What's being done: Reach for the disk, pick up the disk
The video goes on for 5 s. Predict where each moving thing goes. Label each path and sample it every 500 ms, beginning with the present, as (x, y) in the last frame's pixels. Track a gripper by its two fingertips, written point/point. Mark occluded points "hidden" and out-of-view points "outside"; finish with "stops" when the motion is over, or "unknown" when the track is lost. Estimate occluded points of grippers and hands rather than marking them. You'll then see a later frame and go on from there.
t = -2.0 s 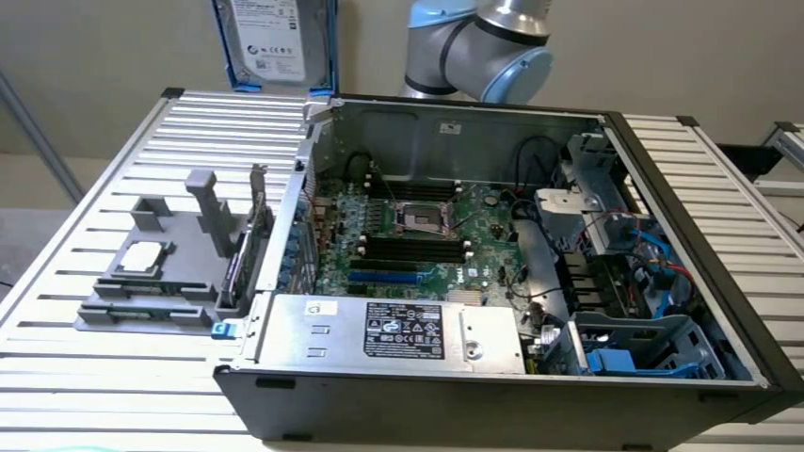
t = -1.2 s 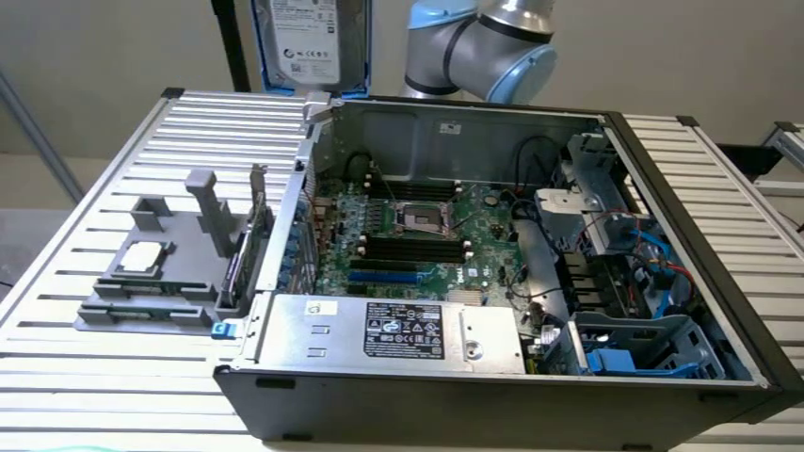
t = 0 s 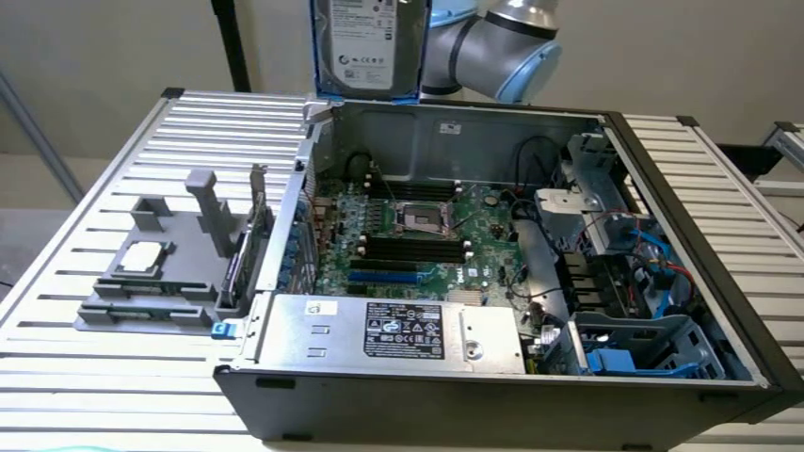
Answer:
hard disk in blue caddy: (371, 28) (395, 32) (416, 36) (433, 43) (450, 49) (467, 55) (486, 62) (505, 69) (524, 75) (543, 82) (566, 90)
black two-finger gripper: outside outside outside outside outside (431, 20)/(431, 9) (449, 28)/(449, 17) (468, 37)/(467, 25) (486, 45)/(485, 32) (505, 54)/(502, 40) (529, 62)/(526, 49)

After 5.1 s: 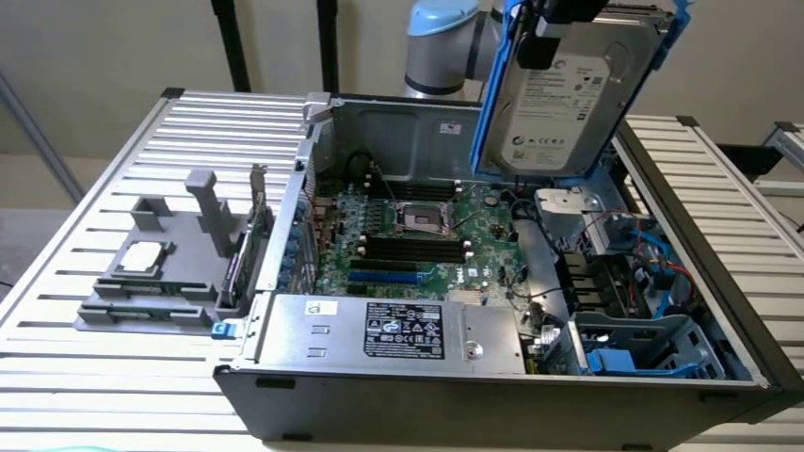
hard disk in blue caddy: (570, 92) (592, 102) (614, 113) (636, 124) (658, 140) (680, 157) (700, 180) (719, 199) (736, 216) (740, 230) (739, 241)
black two-finger gripper: (534, 64)/(530, 50) (556, 76)/(552, 61) (579, 88)/(574, 72) (603, 100)/(597, 84) (627, 117)/(621, 99) (652, 133)/(644, 114) (676, 160)/(668, 140) (698, 181)/(689, 161) (719, 198)/(708, 177) (722, 213)/(712, 192) (720, 225)/(710, 204)

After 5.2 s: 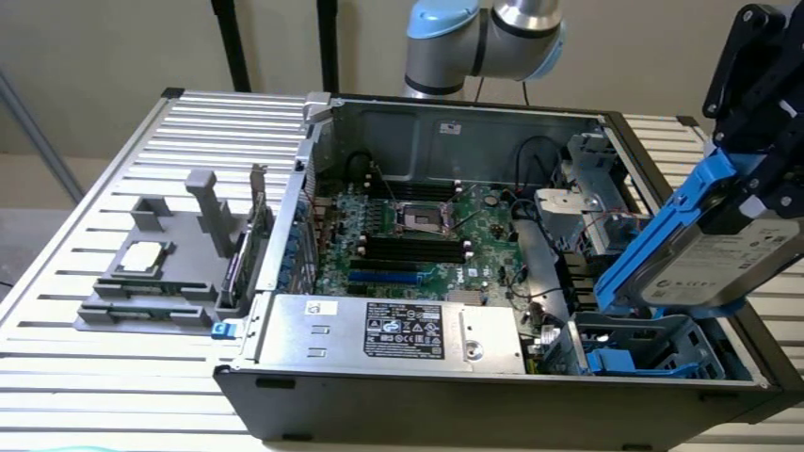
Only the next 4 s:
hard disk in blue caddy: (739, 245) (732, 253) (729, 261) (730, 265) (731, 270) stops
black two-finger gripper: (719, 230)/(708, 208) (712, 238)/(701, 217) (708, 245)/(698, 224) (709, 250)/(699, 229) (710, 255)/(700, 234) stops

